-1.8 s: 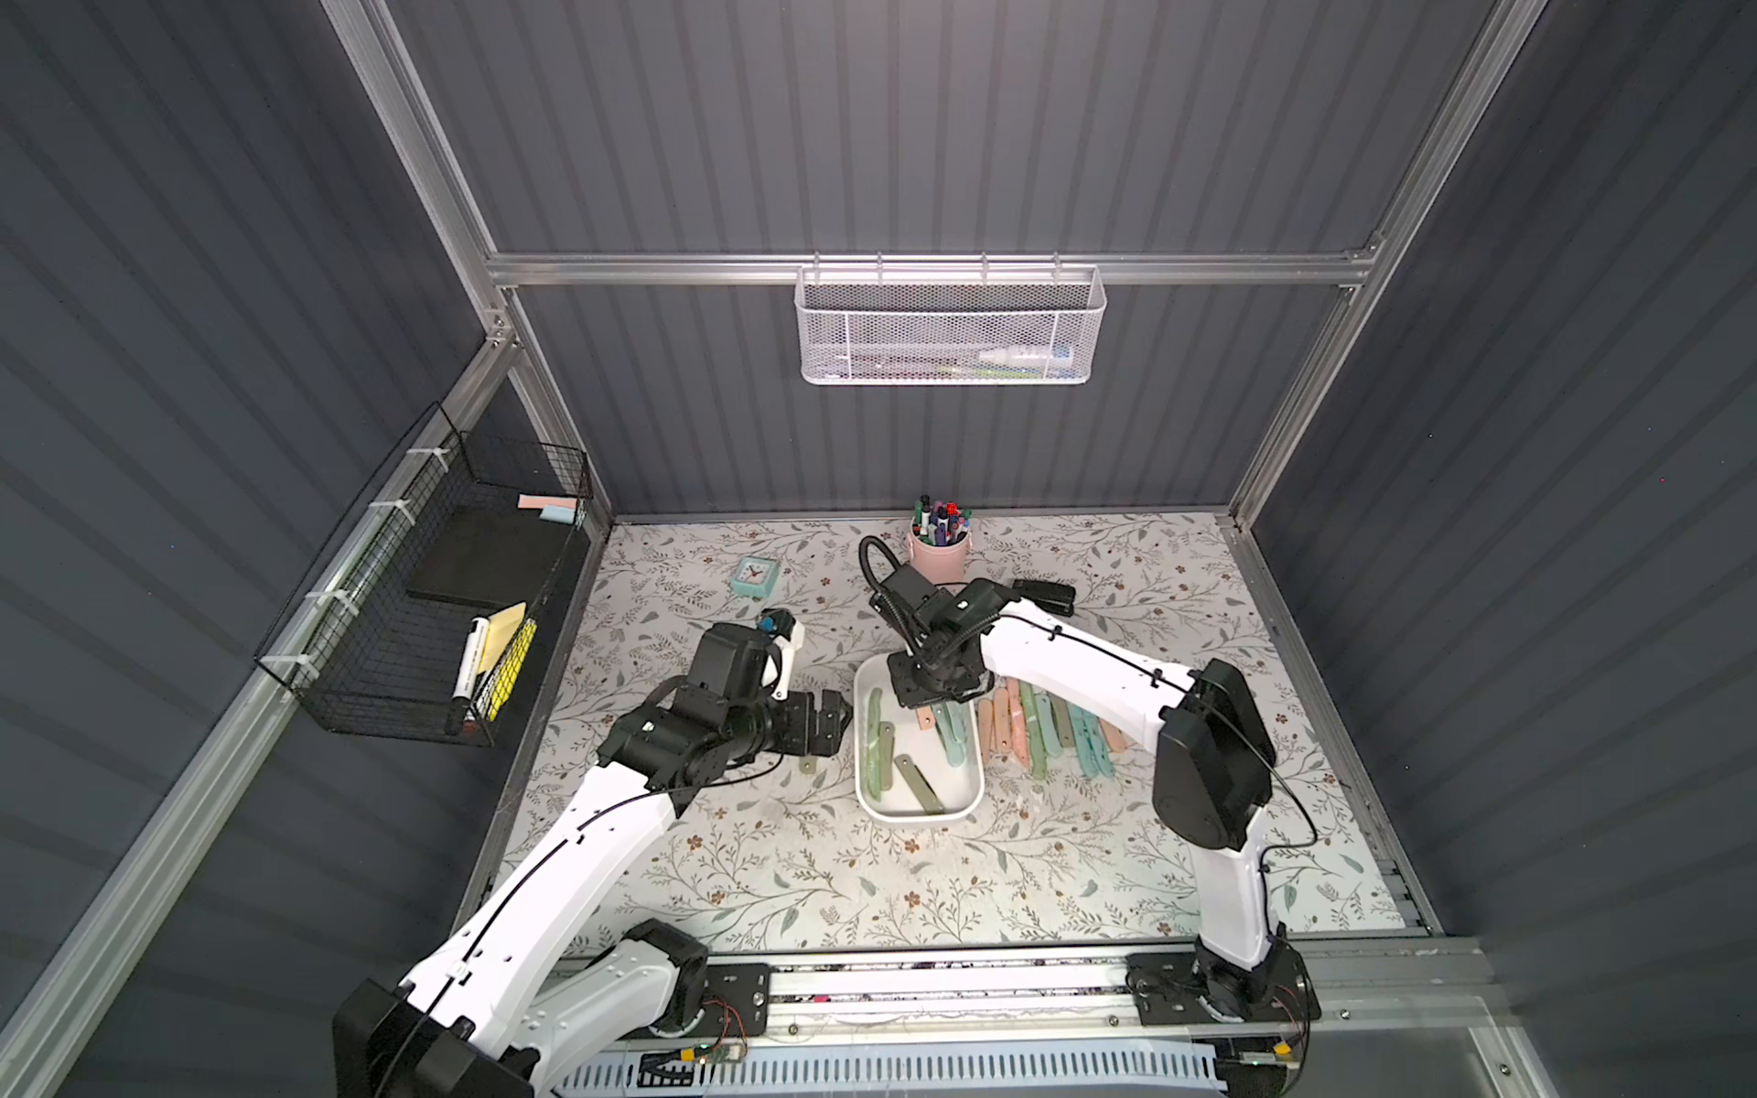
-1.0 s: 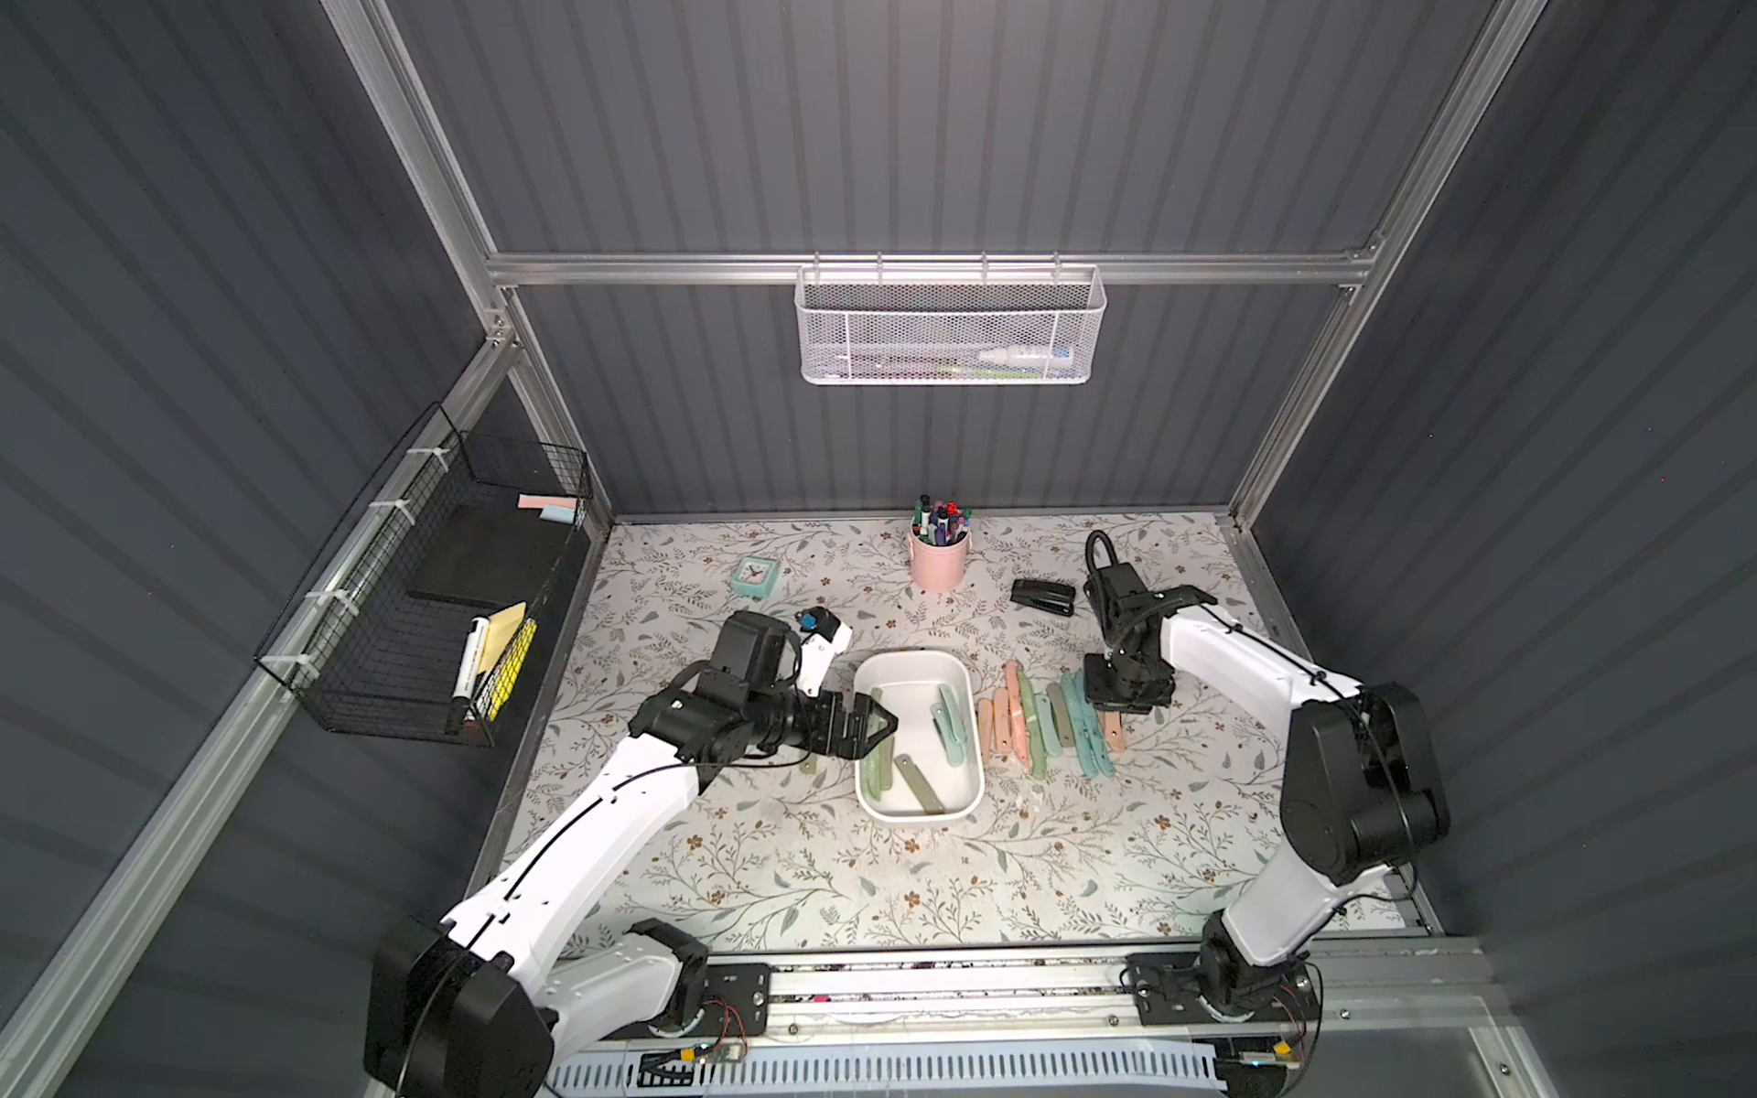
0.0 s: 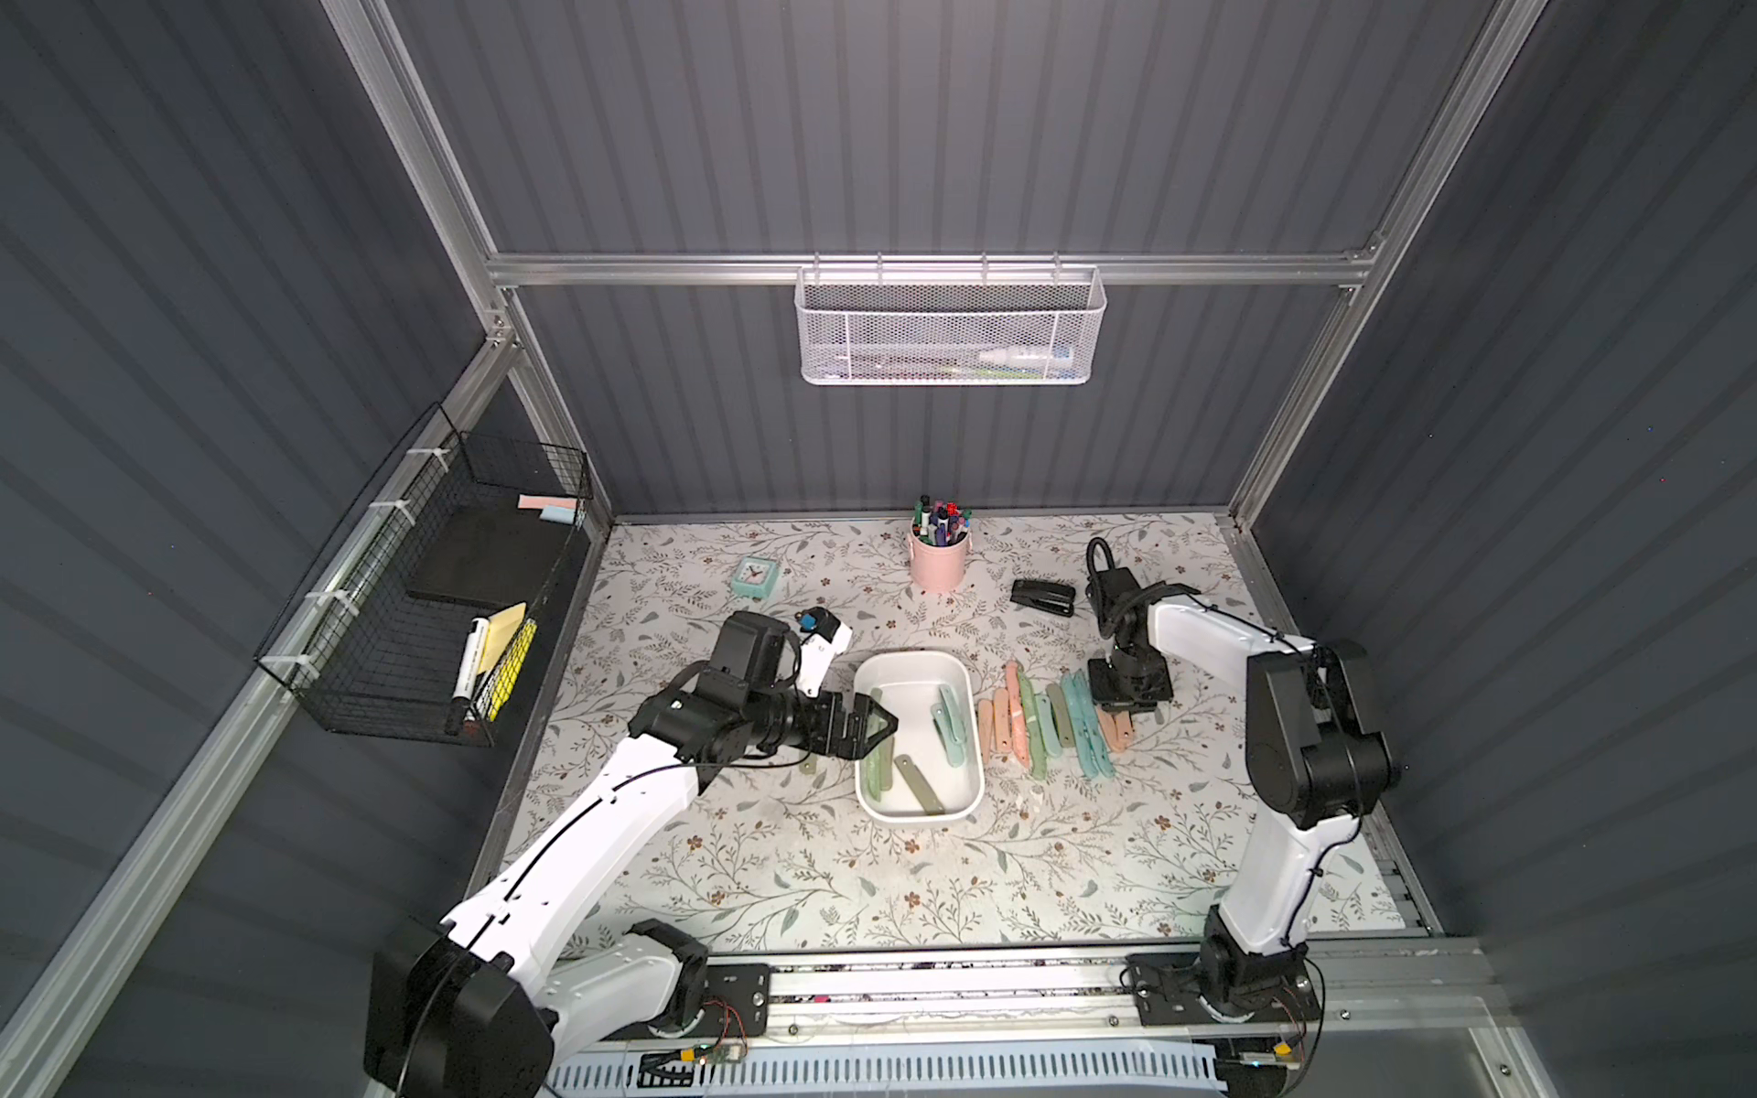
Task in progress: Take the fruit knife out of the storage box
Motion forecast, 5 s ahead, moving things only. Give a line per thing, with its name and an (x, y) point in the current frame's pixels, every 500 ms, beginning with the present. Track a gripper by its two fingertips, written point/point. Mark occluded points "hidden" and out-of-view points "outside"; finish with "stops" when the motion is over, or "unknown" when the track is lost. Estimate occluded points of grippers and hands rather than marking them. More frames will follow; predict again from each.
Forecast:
left gripper: (895, 716)/(889, 730) (895, 716)/(889, 730) (899, 717)/(893, 733) (920, 720)/(911, 748) (937, 723)/(924, 759) (942, 729)/(914, 752) (950, 736)/(896, 738) (939, 739)/(875, 736) (942, 743)/(876, 738) (954, 747)/(891, 744) (958, 736)/(895, 733)
right gripper: (1095, 708)/(1150, 711) (1095, 707)/(1150, 710) (1087, 701)/(1138, 708) (1061, 690)/(1090, 707) (1040, 681)/(1051, 705) stops

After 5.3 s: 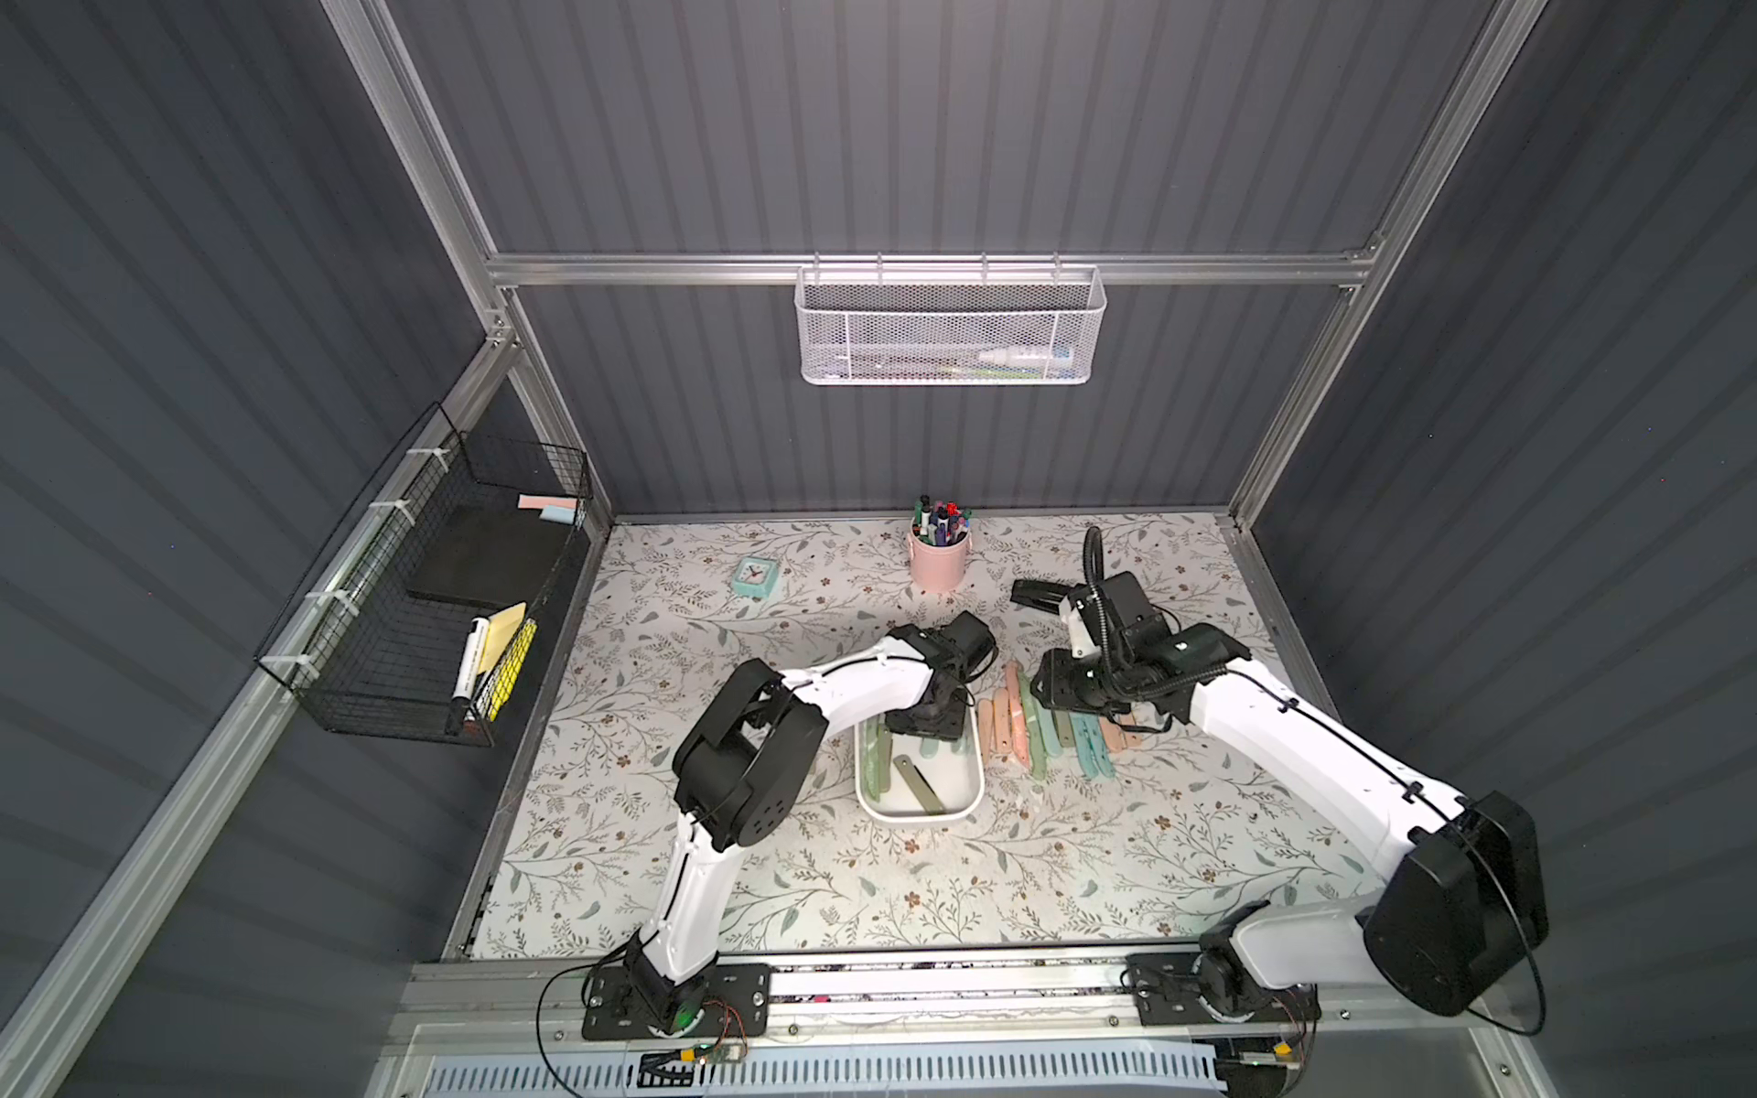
mint fruit knife: (925, 725) (925, 722) (920, 708) (864, 724) (808, 740) (787, 750) stops
left gripper: (958, 733)/(895, 730) (958, 733)/(895, 730) (953, 719)/(889, 716) (895, 731)/(832, 734) (838, 742)/(775, 751) (817, 748)/(754, 758) (826, 708)/(799, 731) (842, 689)/(836, 722) stops
right gripper: (1032, 681)/(1043, 705) (1032, 681)/(1043, 705) (1032, 681)/(1043, 705) (1032, 681)/(1043, 705) (1032, 681)/(1043, 705) (1029, 681)/(1042, 707) (995, 689)/(1009, 718) (937, 722)/(978, 733) (899, 747)/(968, 743) (886, 747)/(964, 742) (884, 742)/(965, 738)

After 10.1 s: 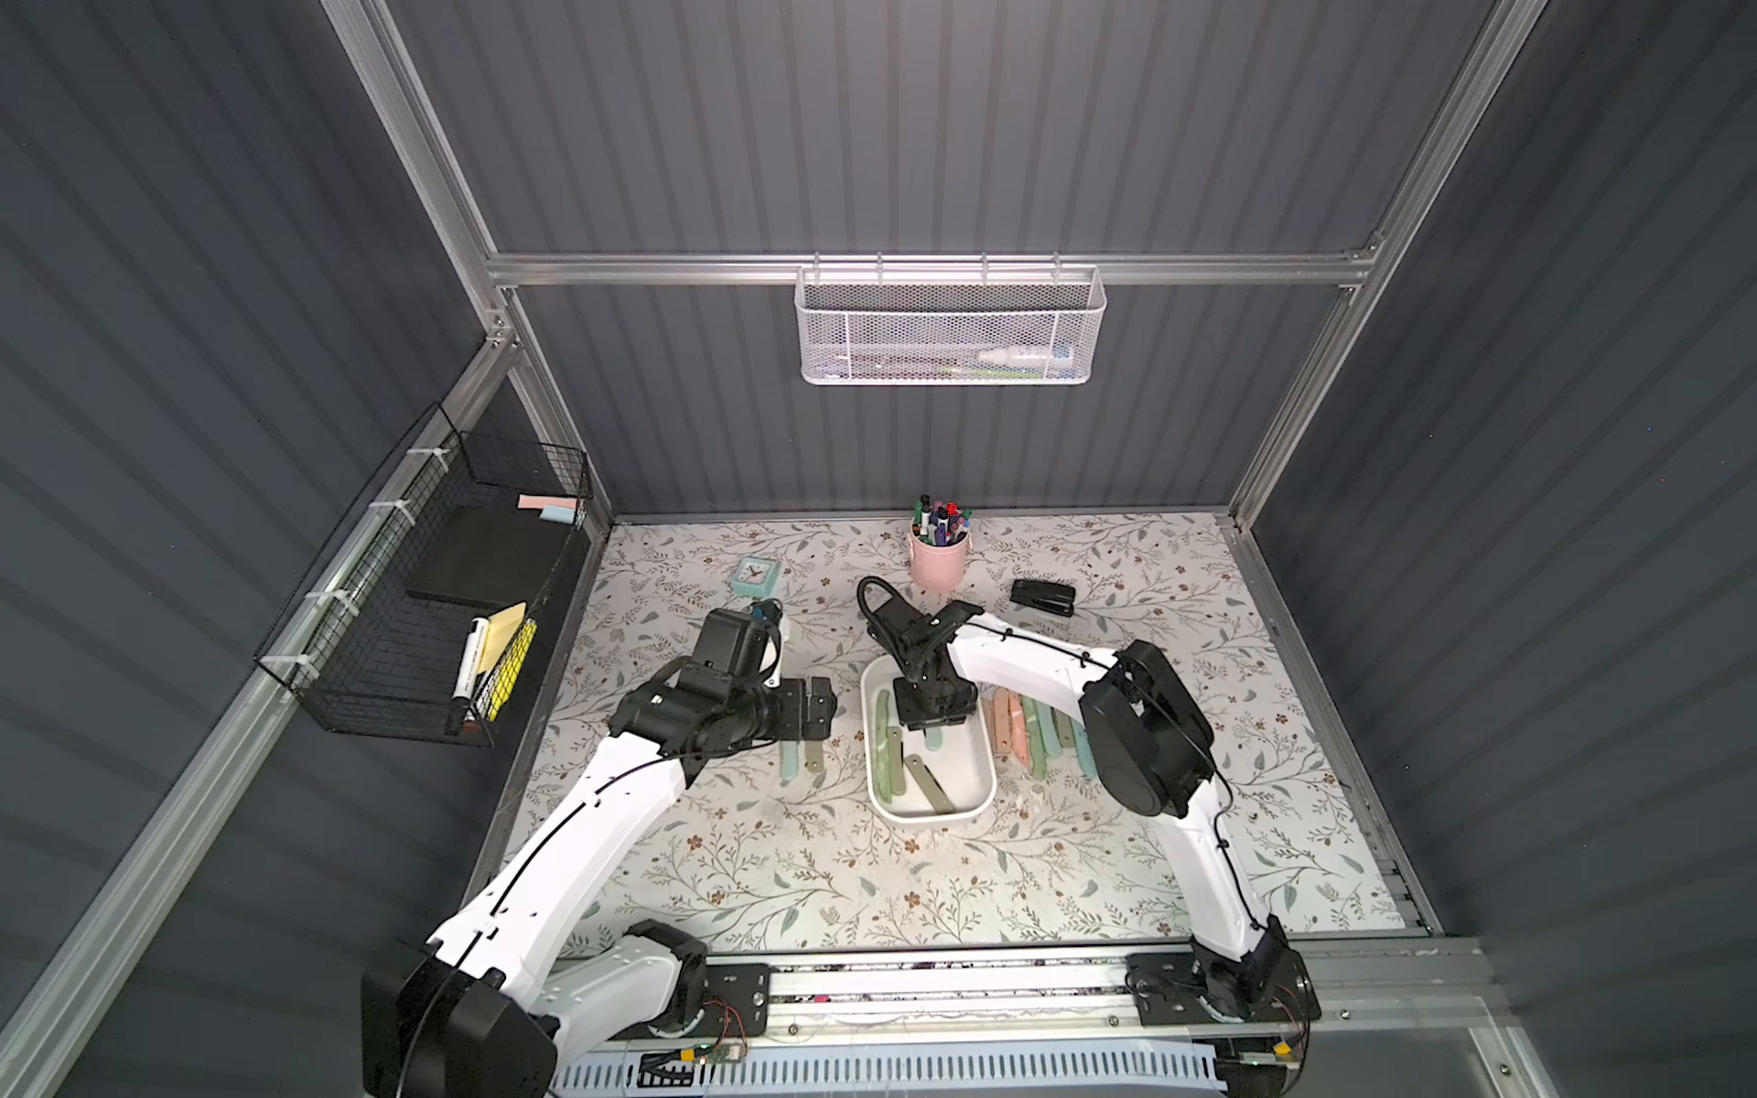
mint fruit knife: (931, 716) (931, 716) (944, 686) (1095, 705) (1120, 711) (1145, 716) (1147, 716) (1149, 716) (1146, 716) (1141, 716) (1132, 716)
left gripper: (837, 694)/(829, 730) (837, 694)/(829, 730) (837, 694)/(829, 730) (873, 705)/(865, 722) (885, 708)/(878, 723) stops
right gripper: (909, 725)/(953, 719) (909, 725)/(953, 719) (922, 692)/(969, 692) (1076, 700)/(1120, 708) (1100, 704)/(1146, 711) (1123, 708)/(1172, 714) (1128, 700)/(1179, 707) (1133, 701)/(1190, 709) (1135, 710)/(1200, 719) stops

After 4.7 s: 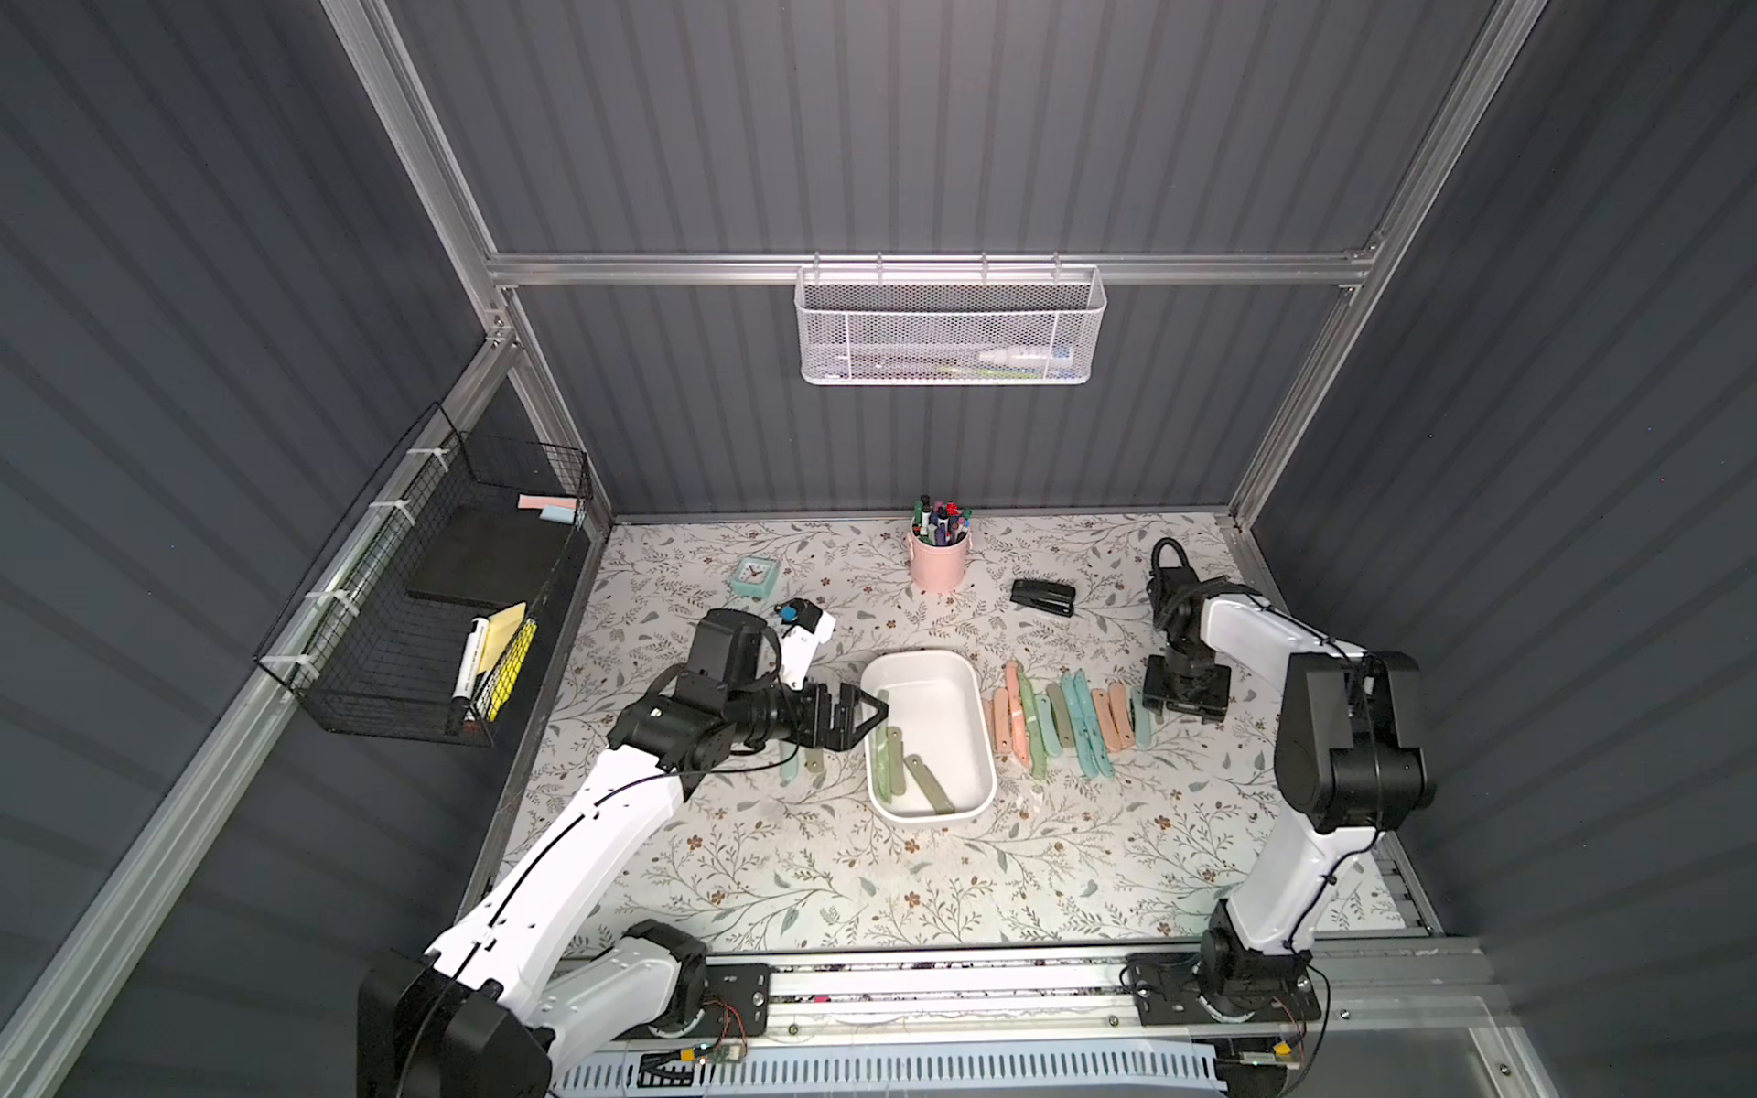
olive fruit knife: (928, 782) (928, 782) (928, 782) (928, 782) (928, 782) (928, 782) (930, 778) (942, 754) stops
right gripper: (1147, 705)/(1213, 719) (1131, 711)/(1197, 722) (1131, 684)/(1185, 698) (1043, 662)/(1062, 692) (925, 742)/(974, 739) (892, 779)/(952, 773) (897, 770)/(945, 763) (902, 730)/(947, 725) stops

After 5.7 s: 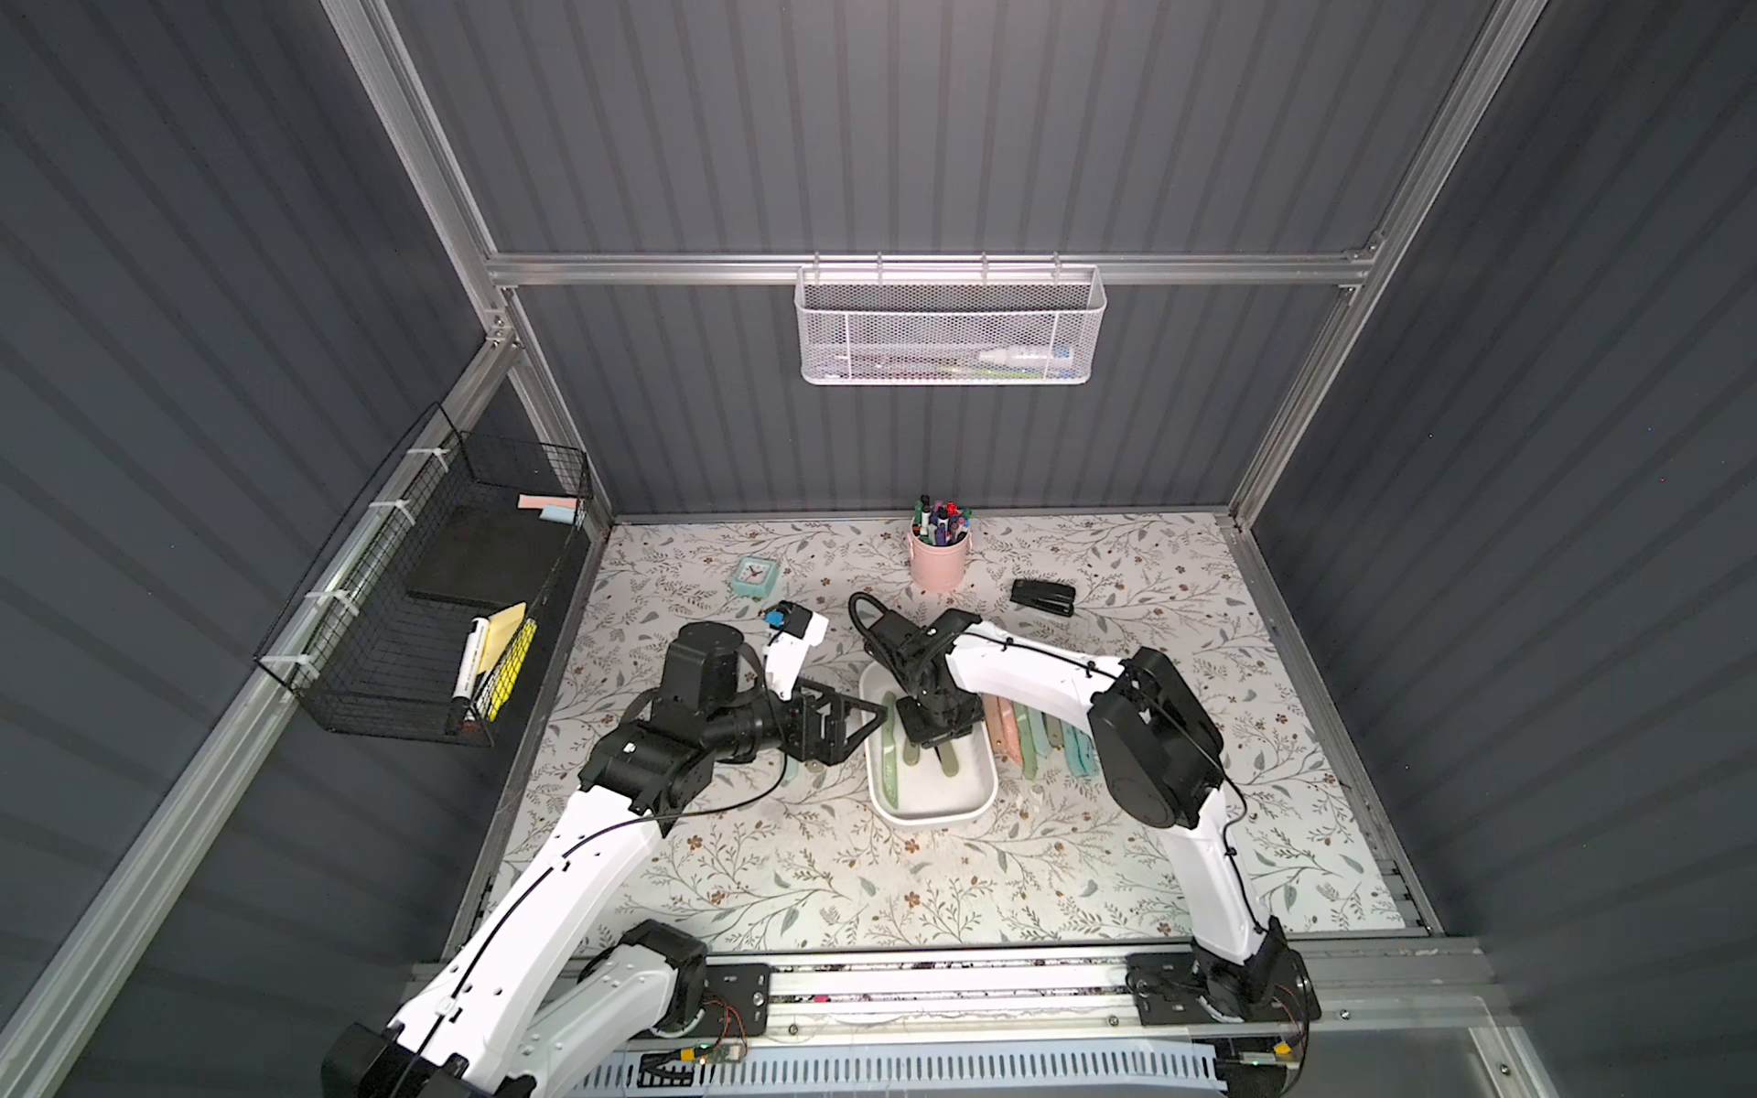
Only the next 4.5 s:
olive fruit knife: (944, 744) (984, 705) (1064, 702) (1153, 722) stops
left gripper: (887, 711)/(881, 725) (893, 713)/(887, 727) (897, 715)/(892, 729) (900, 716)/(895, 730) (900, 716)/(895, 730) (896, 713)/(891, 728) (892, 710)/(886, 726) (922, 722)/(912, 741) (947, 727)/(933, 763) (942, 737)/(916, 761)
right gripper: (917, 741)/(958, 733) (960, 700)/(1005, 700) (1041, 693)/(1089, 698) (1128, 708)/(1178, 716) (1117, 703)/(1169, 708) (1113, 694)/(1160, 704) (1109, 686)/(1151, 700) (1098, 686)/(1131, 708) (1079, 686)/(1101, 714) (1072, 689)/(1091, 716)

